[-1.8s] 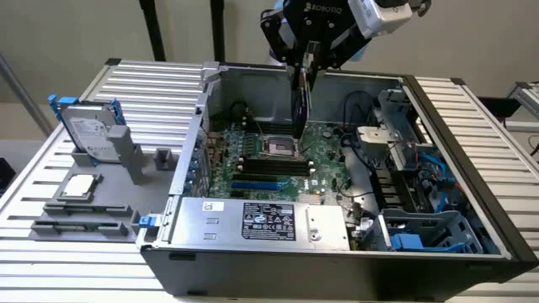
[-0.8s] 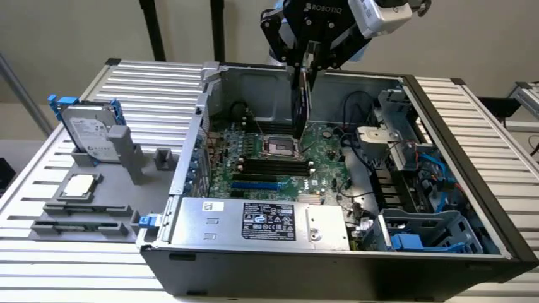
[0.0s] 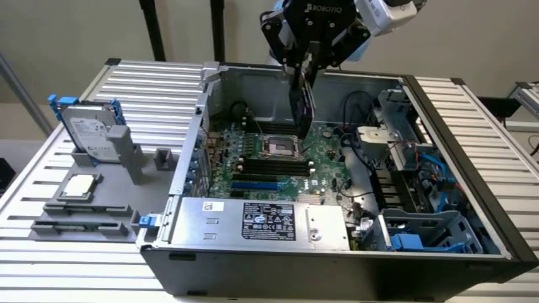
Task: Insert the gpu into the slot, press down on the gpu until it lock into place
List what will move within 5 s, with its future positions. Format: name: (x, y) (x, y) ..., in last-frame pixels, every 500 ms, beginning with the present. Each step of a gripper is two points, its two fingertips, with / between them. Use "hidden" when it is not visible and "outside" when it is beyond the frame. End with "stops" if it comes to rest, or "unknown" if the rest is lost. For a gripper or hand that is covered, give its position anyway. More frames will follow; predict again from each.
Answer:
gripper: (304, 84)/(293, 84) (304, 84)/(293, 85) (303, 84)/(293, 86) (302, 85)/(292, 86) (302, 85)/(292, 87) (301, 86)/(292, 88) (301, 86)/(292, 89) (301, 87)/(294, 91) (303, 88)/(297, 93) stops

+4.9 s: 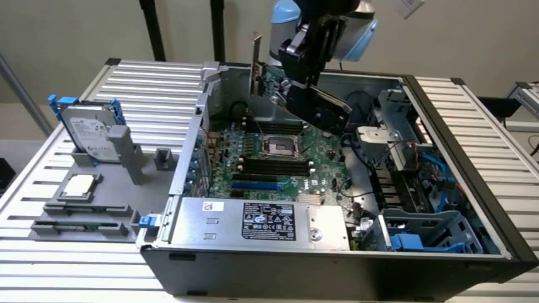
graphics card: (297, 98) (298, 99) (298, 100) (299, 101) (299, 102) (298, 104) (296, 105) (291, 107) (282, 112) (272, 117) (267, 123)
gripper: (305, 89)/(300, 94) (306, 90)/(302, 95) (306, 90)/(303, 96) (306, 91)/(304, 97) (305, 92)/(304, 99) (304, 94)/(304, 101) (302, 95)/(302, 102) (298, 97)/(298, 104) (284, 101)/(284, 108) (276, 107)/(276, 114) (275, 113)/(274, 120)

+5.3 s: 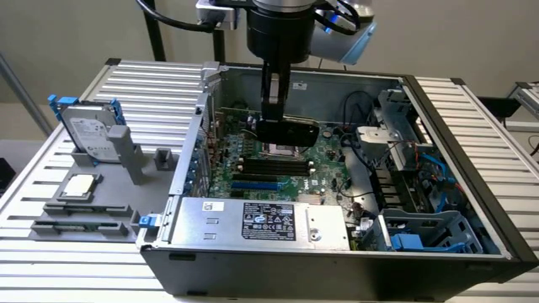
graphics card: (266, 127) (264, 132) (262, 138) (260, 144) (258, 148) (257, 151) (255, 155) (254, 157) stops
gripper: (274, 117)/(274, 124) (273, 123)/(272, 131) (271, 129)/(271, 136) (269, 134)/(269, 141) (267, 138)/(267, 146) (266, 141)/(265, 149) (265, 145)/(264, 152) (264, 148)/(264, 155) stops

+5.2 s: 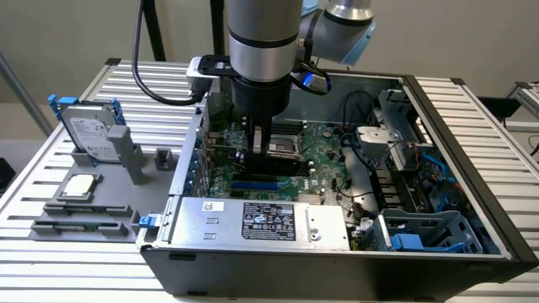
graphics card: (252, 161) (252, 162) (252, 164) (252, 165) (252, 166) (252, 167) (252, 168) stops
gripper: (263, 151)/(262, 158) (263, 153)/(262, 160) (263, 154)/(263, 161) (262, 156)/(262, 163) (263, 158)/(262, 165) (263, 159)/(262, 167) stops

